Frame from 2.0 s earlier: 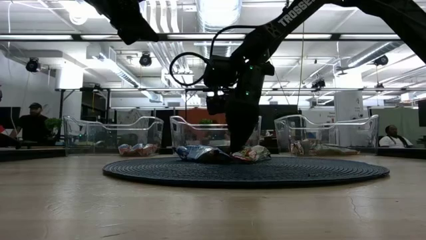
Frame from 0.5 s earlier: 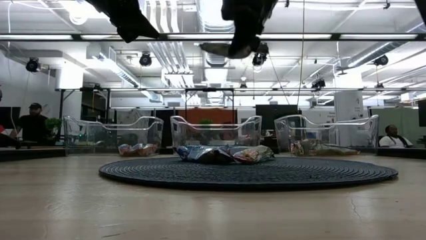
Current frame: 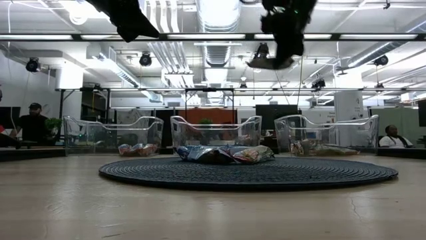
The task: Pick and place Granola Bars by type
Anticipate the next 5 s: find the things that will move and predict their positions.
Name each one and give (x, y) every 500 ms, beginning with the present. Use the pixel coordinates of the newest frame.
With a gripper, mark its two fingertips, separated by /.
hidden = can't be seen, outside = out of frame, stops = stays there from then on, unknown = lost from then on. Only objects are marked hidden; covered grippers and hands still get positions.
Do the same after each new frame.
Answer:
blue and orange granola bar: (270, 63) (308, 82) (322, 97) (326, 106) (329, 125) (331, 137) stops
robot's left gripper: (157, 35)/(157, 35) (158, 34)/(158, 34) (158, 34)/(158, 34) (158, 34)/(158, 34) (158, 34)/(158, 34) (158, 34)/(158, 34) (159, 33)/(159, 33) (168, 22)/(168, 22) (172, 27)/(172, 27) (174, 28)/(174, 27) (174, 31)/(175, 23)
robot's right gripper: (273, 67)/(274, 68) (311, 86)/(312, 87) (324, 100)/(326, 101) (327, 115)/(330, 116) (325, 115)/(328, 115) (321, 114)/(331, 115) (311, 95)/(319, 98) (302, 56)/(306, 61) (295, 36)/(297, 43) (293, 30)/(294, 37) (293, 31)/(294, 37)

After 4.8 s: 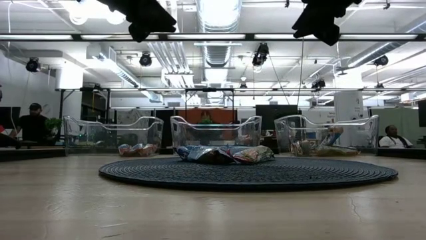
robot's left gripper: (174, 29)/(174, 24) (177, 38)/(177, 29) (193, 50)/(192, 43) (214, 45)/(212, 37) (219, 52)/(219, 44) (226, 70)/(225, 67) (230, 103)/(229, 104) (233, 123)/(233, 124) (228, 141)/(227, 142) (224, 152)/(223, 153) (223, 152)/(222, 153)

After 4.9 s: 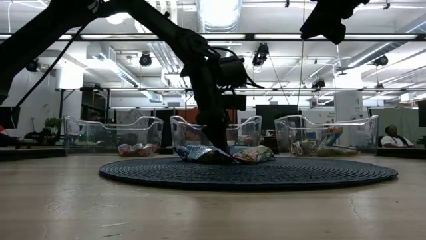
white and pink granola bar: (238, 151) (237, 150) (237, 149) (237, 147) (237, 145) (238, 140) (240, 119) (229, 90) (204, 90) (165, 95) (127, 98)
robot's left gripper: (223, 152)/(222, 153) (222, 153)/(222, 153) (217, 152)/(216, 152) (225, 143)/(225, 143) (226, 135)/(226, 136) (223, 137)/(223, 137) (226, 113)/(225, 113) (218, 78)/(218, 78) (195, 83)/(196, 82) (158, 89)/(159, 88) (117, 90)/(120, 90)

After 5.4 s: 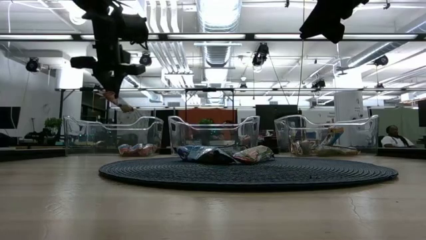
white and pink granola bar: (117, 102) (115, 121) (114, 141) (113, 149) stops
robot's left gripper: (112, 95)/(115, 96) (114, 97)/(118, 97) (105, 107)/(116, 107) (122, 103)/(132, 101) (141, 95)/(150, 92) (162, 72)/(163, 72) (164, 32)/(164, 32) (159, 21)/(159, 21) (156, 16)/(156, 16) stops
robot's right gripper: (300, 33)/(301, 37) (300, 33)/(301, 37) (300, 33)/(301, 37) (300, 33)/(300, 37) (295, 28)/(296, 33) (295, 28)/(296, 33) (290, 25)/(291, 30) (289, 21)/(289, 25) outside outside outside

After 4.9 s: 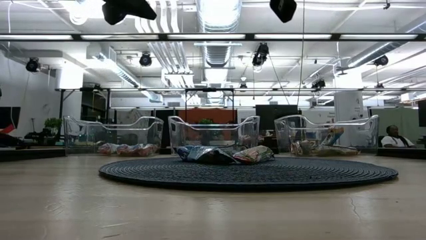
robot's left gripper: (154, 17)/(154, 17) (154, 17)/(154, 17) (153, 19)/(153, 19) (152, 22)/(152, 22) (152, 22)/(152, 22) (152, 22)/(152, 22) (152, 22)/(152, 22) (152, 22)/(152, 22) (152, 22)/(152, 22) (152, 22)/(152, 22) (151, 26)/(151, 26)
robot's right gripper: outside (264, 9)/(264, 9) (264, 11)/(264, 11) (261, 24)/(256, 29) (263, 24)/(252, 34) (266, 34)/(250, 42) (267, 40)/(253, 47) (271, 48)/(255, 52) (275, 58)/(259, 62) (268, 59)/(254, 62) (264, 103)/(247, 102)

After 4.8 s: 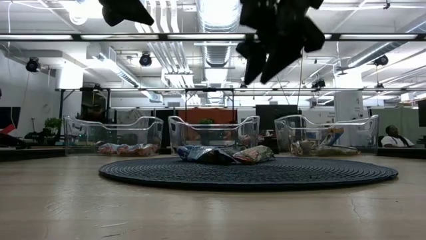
red and green granola bar: (254, 155) (254, 155) (254, 155) (254, 155) (254, 155) (253, 155) (248, 139) (224, 66) (215, 15) (218, 4) hidden
robot's left gripper: (152, 23)/(152, 23) (149, 34)/(149, 34) (149, 34)/(149, 34) (149, 34)/(149, 34) (149, 35)/(149, 35) (149, 35)/(149, 35) (149, 35)/(149, 35) (160, 21)/(160, 21) outside outside outside
robot's right gripper: (261, 80)/(247, 82) (267, 120)/(247, 118) (271, 148)/(251, 145) (272, 152)/(252, 148) (276, 163)/(257, 160) (271, 162)/(263, 161) (264, 149)/(261, 149) (237, 84)/(235, 84) (218, 22)/(218, 23) (217, 11)/(217, 12) (216, 1)/(216, 2)

